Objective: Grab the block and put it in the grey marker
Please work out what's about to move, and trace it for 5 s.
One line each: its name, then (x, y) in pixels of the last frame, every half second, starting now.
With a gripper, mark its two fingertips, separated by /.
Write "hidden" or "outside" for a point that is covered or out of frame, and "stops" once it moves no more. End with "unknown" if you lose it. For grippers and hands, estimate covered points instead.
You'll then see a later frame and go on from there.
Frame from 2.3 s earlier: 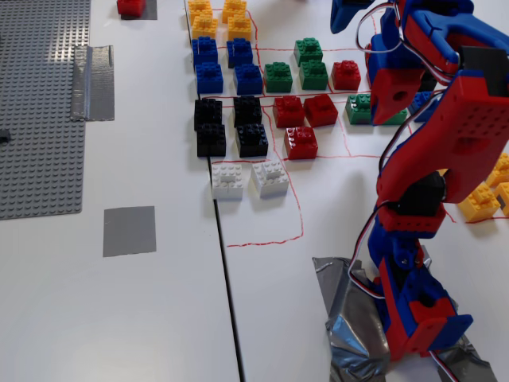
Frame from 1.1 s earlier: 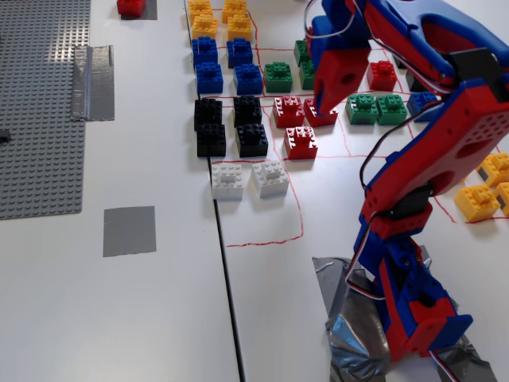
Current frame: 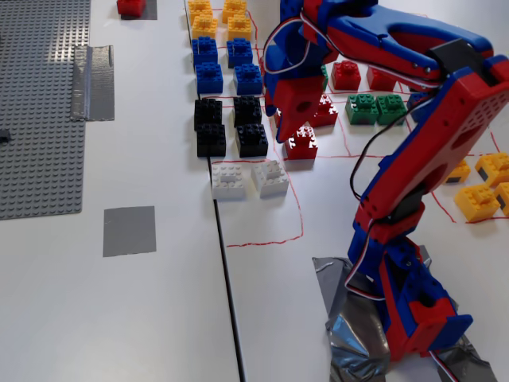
black block: (251, 140) (251, 140) (251, 140) (251, 140) (250, 141) (252, 133) (256, 110) (246, 98) (209, 114) (172, 157) (148, 186)
left gripper: (277, 135)/(279, 142) (251, 113)/(263, 145) (245, 117)/(260, 148) (240, 128)/(256, 156) (240, 132)/(255, 157) (242, 123)/(257, 148) (246, 104)/(264, 129) (234, 93)/(260, 116) (190, 110)/(228, 130) (151, 157)/(194, 168) (125, 188)/(169, 195)

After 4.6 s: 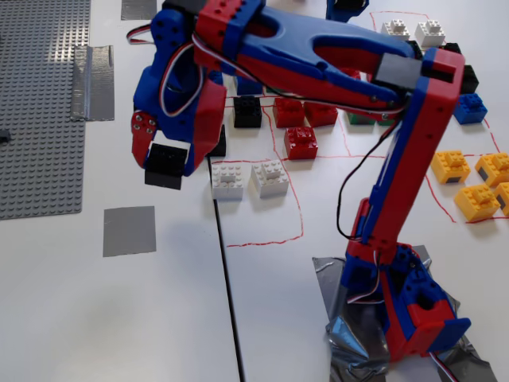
black block: (165, 166) (143, 191) (140, 205) (138, 217) (138, 225) (134, 228) stops
left gripper: (144, 167)/(188, 176) (121, 193)/(165, 200) (118, 207)/(162, 214) (117, 218)/(159, 224) (117, 225)/(158, 230) (104, 223)/(151, 229) (122, 217)/(146, 221) (153, 184)/(161, 188) (209, 135)/(217, 141) (294, 97)/(299, 103) (345, 86)/(349, 91)
right gripper: (327, 37)/(331, 39) (326, 38)/(331, 40) (326, 39)/(330, 41) (326, 40)/(330, 42) (326, 40)/(330, 42) (328, 36)/(332, 37) (331, 27)/(336, 36) (324, 28)/(330, 40) (311, 33)/(319, 43) (307, 30)/(314, 48) (307, 33)/(314, 56)

